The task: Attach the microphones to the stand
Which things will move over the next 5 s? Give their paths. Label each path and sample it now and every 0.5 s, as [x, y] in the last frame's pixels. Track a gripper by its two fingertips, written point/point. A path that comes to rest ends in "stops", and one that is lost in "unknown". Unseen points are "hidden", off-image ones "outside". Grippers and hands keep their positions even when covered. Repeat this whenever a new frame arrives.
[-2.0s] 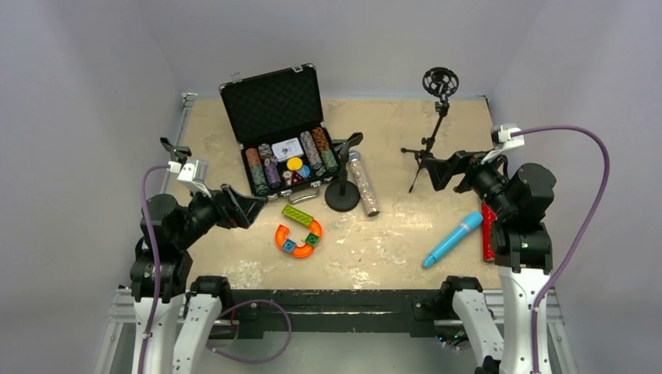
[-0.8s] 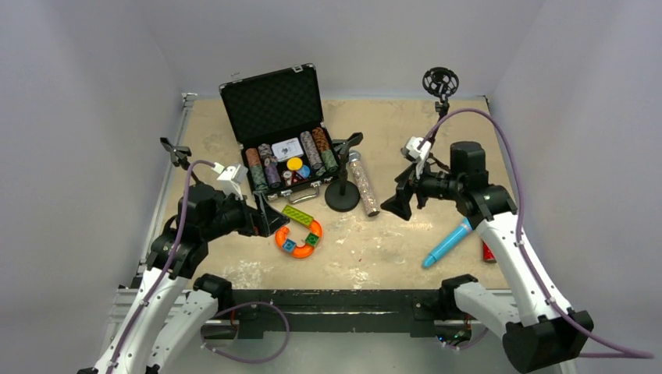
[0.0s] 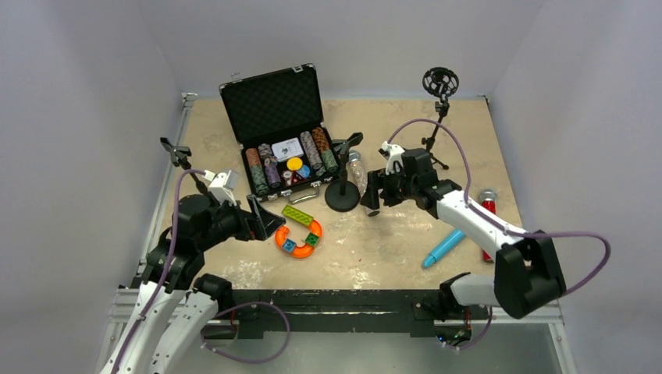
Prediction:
glittery microphone with silver head: [363, 183] [363, 183] [367, 178] [375, 169] [397, 157] [393, 147] [395, 145] [389, 151] [371, 163] [386, 182] [398, 172]
robot's left gripper: [262, 217]/[284, 219] [261, 219]/[284, 221] [265, 220]/[285, 224] [288, 214]/[296, 220] [311, 196]/[315, 209] [369, 168]/[381, 185] [388, 155]/[399, 167] [398, 160]/[406, 167] [379, 171]/[387, 181] [391, 193]/[396, 205] [397, 189]/[403, 200]
robot's right gripper: [362, 202]/[380, 196] [360, 200]/[379, 197] [365, 202]/[373, 201] [377, 190]/[385, 188] [399, 187]/[408, 182] [397, 185]/[401, 175] [394, 186]/[396, 176] [392, 190]/[392, 181] [398, 201]/[404, 166] [390, 182]/[392, 151] [381, 176]/[381, 168]

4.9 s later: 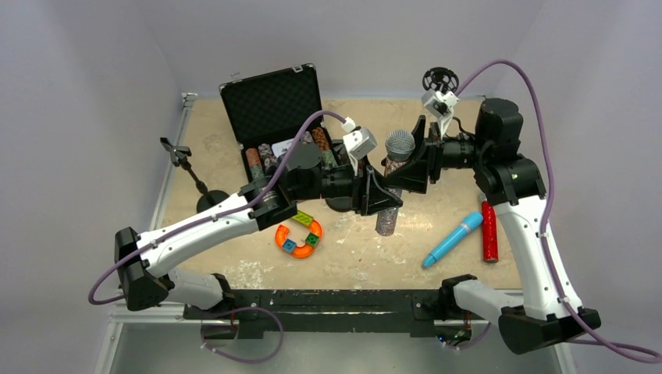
glittery microphone with silver head: [393, 181] [419, 135] [467, 29] [470, 23] [462, 36] [459, 42] [457, 42] stops
robot's left gripper: [397, 190]/[402, 202] [366, 182]/[379, 205] [301, 202]/[318, 221] [292, 204]/[312, 220] [285, 203]/[306, 219] [283, 205]/[304, 221] [278, 208]/[298, 224] stops
robot's right gripper: [381, 179]/[382, 162] [407, 132]/[412, 120] [466, 9]/[482, 7] [470, 3]/[486, 4] [459, 25]/[473, 26] [457, 30]/[472, 29] [453, 29]/[468, 28] [451, 21]/[466, 20] [447, 27]/[461, 25] [450, 28]/[465, 26] [448, 35]/[463, 33]

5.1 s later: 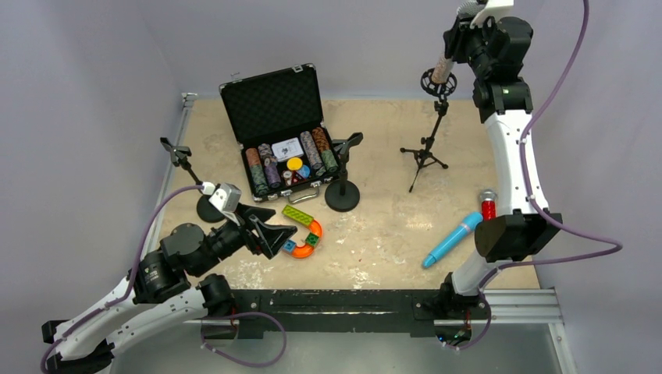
glittery microphone with silver head: [453, 42] [451, 42] [447, 48] [448, 59] [458, 64] [491, 66] [501, 75] [475, 97] [443, 122] [411, 148] [402, 152]
black tripod stand with ring mount: [432, 126] [432, 126] [431, 132] [427, 144] [425, 150] [426, 150] [425, 150] [406, 172] [382, 199] [359, 226] [358, 226]
robot's left gripper: [276, 211]/[297, 226] [276, 211]/[296, 227] [278, 212]/[298, 228] [309, 206]/[328, 227] [376, 165]/[396, 187] [419, 142]/[444, 153] [430, 140]/[450, 150] [444, 135]/[446, 136] [411, 188]/[412, 190] [363, 231]/[363, 234] [362, 229]/[362, 232]
robot's right gripper: [448, 35]/[463, 34] [444, 35]/[459, 33] [439, 46]/[453, 43] [439, 57]/[454, 54] [445, 55]/[460, 52] [475, 57]/[492, 55] [494, 65]/[511, 65] [496, 69]/[513, 68] [477, 86]/[494, 80] [401, 147]/[404, 132] [392, 156]/[395, 143]

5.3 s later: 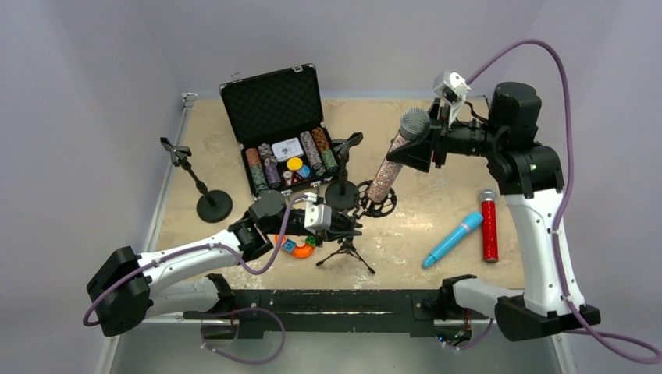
glittery microphone with silver head: [397, 154] [385, 166] [376, 179] [373, 190] [375, 187] [378, 184] [378, 182] [378, 181] [380, 178] [382, 171] [382, 166]
black tripod stand with ring mount: [358, 225] [355, 223] [353, 221] [353, 222] [355, 220] [358, 218] [357, 217] [357, 217] [360, 214] [363, 210] [364, 207]
robot's left gripper: [361, 228]/[361, 230] [355, 223]/[355, 225] [355, 222]/[355, 224] [355, 224]/[355, 227] [359, 222]/[359, 224] [359, 219]/[359, 221] [359, 217]/[359, 220] [359, 217]/[359, 219] [361, 217]/[361, 220] [369, 217]/[368, 219] [368, 213]/[368, 216]
robot's right gripper: [389, 154]/[392, 142] [371, 162]/[375, 150] [367, 183]/[371, 174] [364, 192]/[368, 180] [367, 195]/[371, 181] [381, 189]/[388, 159] [400, 185]/[414, 176] [396, 183]/[399, 183] [389, 182]/[390, 181] [389, 175]/[390, 174] [401, 164]/[416, 158]

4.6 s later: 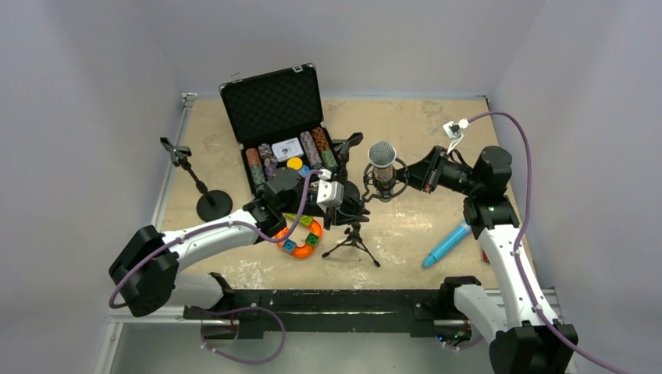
glittery microphone with silver head: [383, 168] [382, 166] [382, 163] [382, 162] [382, 162] [382, 162] [382, 162] [407, 132] [433, 100] [448, 79] [452, 76]
black tripod stand with ring mount: [364, 209] [364, 207] [364, 205] [364, 205] [364, 205] [364, 205] [364, 205] [385, 174] [407, 143] [420, 119] [423, 114]
robot's left gripper: [369, 216]/[368, 219] [367, 211]/[367, 213] [356, 216]/[358, 225] [343, 215]/[347, 236] [308, 215]/[320, 246] [303, 219]/[316, 247] [302, 221]/[316, 248] [300, 224]/[315, 250] stops
robot's right gripper: [390, 174]/[391, 174] [406, 163]/[429, 154] [408, 174]/[433, 154] [401, 192]/[416, 155] [376, 178]/[381, 142] [372, 167]/[375, 146] [372, 166]/[374, 151] [400, 133]/[407, 120] [429, 87]/[441, 79] [441, 66]/[455, 62] [439, 68]/[452, 63]

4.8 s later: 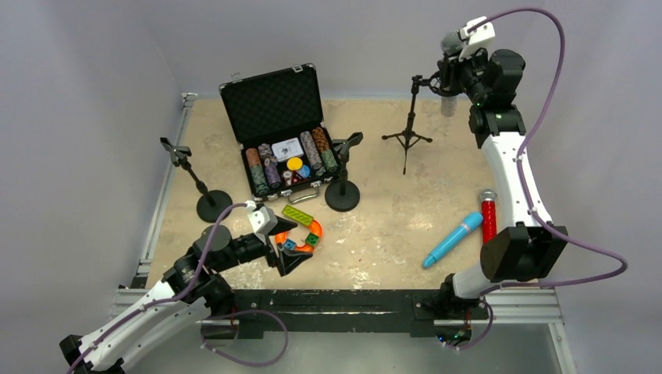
glittery microphone with silver head: [451, 72] [454, 83] [459, 93] [465, 95] stops
black tripod stand with ring mount: [422, 112] [424, 120] [428, 127] [432, 127] stops
robot's left gripper: [298, 225]/[312, 252] [297, 225]/[311, 253] [296, 226]/[310, 253] [296, 226]/[310, 254] [295, 226]/[309, 255] [294, 225]/[308, 254] [284, 221]/[300, 248] [274, 217]/[295, 238] [275, 217]/[296, 236] [279, 217]/[301, 236] [285, 217]/[306, 235]
robot's right gripper: [442, 61]/[456, 56] [441, 74]/[455, 69] [448, 83]/[466, 78] [448, 87]/[475, 80] [452, 90]/[484, 83] [466, 94]/[503, 86] [434, 158]/[466, 134] [411, 207]/[430, 179] [405, 221]/[422, 194] stops

